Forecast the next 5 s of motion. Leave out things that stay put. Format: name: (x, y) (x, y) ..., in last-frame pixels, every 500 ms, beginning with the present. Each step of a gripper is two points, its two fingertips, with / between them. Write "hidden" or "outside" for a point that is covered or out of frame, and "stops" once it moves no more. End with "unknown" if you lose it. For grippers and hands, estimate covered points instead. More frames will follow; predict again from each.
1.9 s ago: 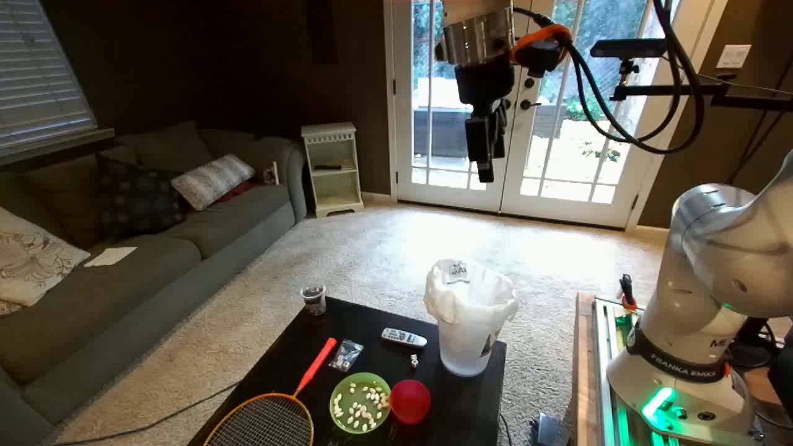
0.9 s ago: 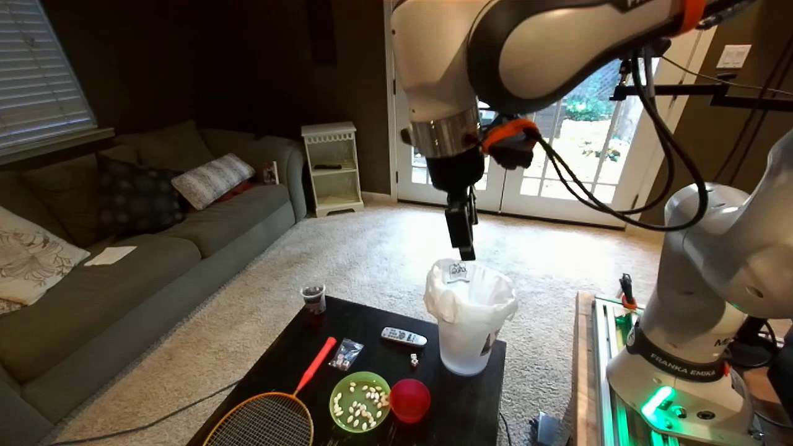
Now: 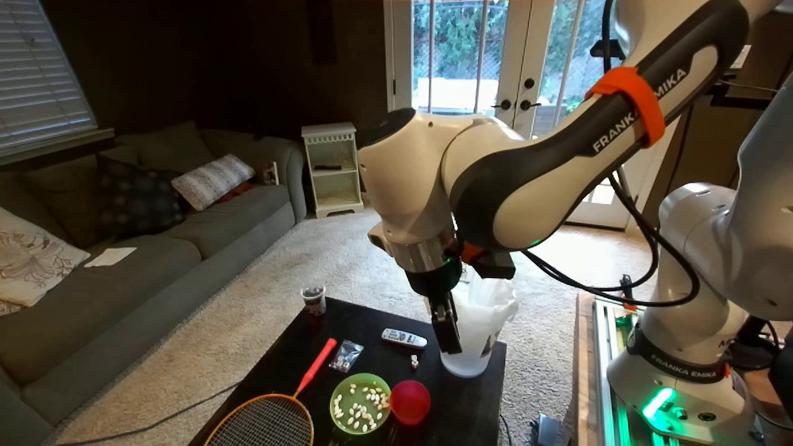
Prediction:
gripper: (446, 303)/(452, 346) (422, 347)/(431, 394) (403, 382)/(415, 428) (400, 384)/(412, 430) (385, 415)/outside (371, 431)/outside (371, 431)/outside (374, 437)/outside outside stops

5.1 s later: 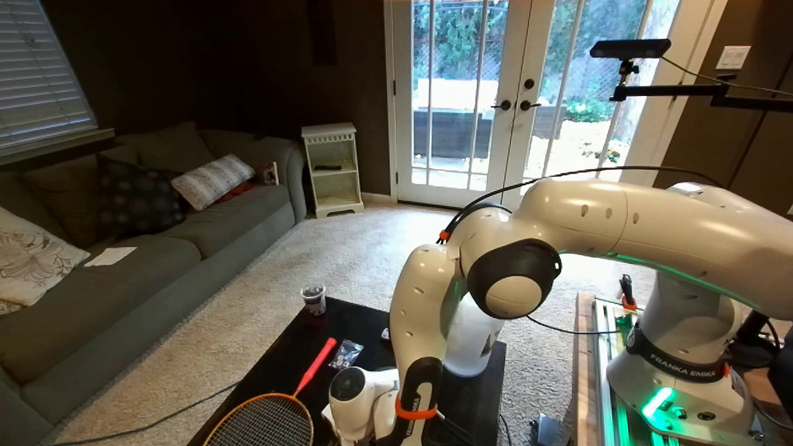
gripper: (364, 445)/outside (364, 441)/outside (364, 444)/outside outside outside outside outside outside outside outside outside

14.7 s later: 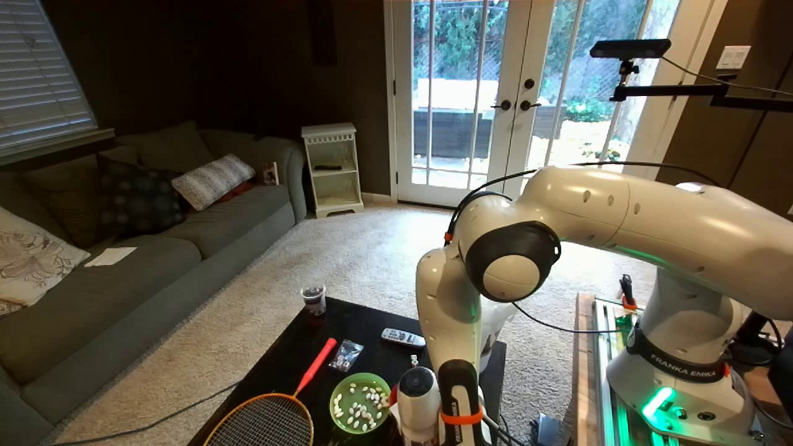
gripper: outside outside outside outside outside outside (441, 445)/outside outside outside outside outside

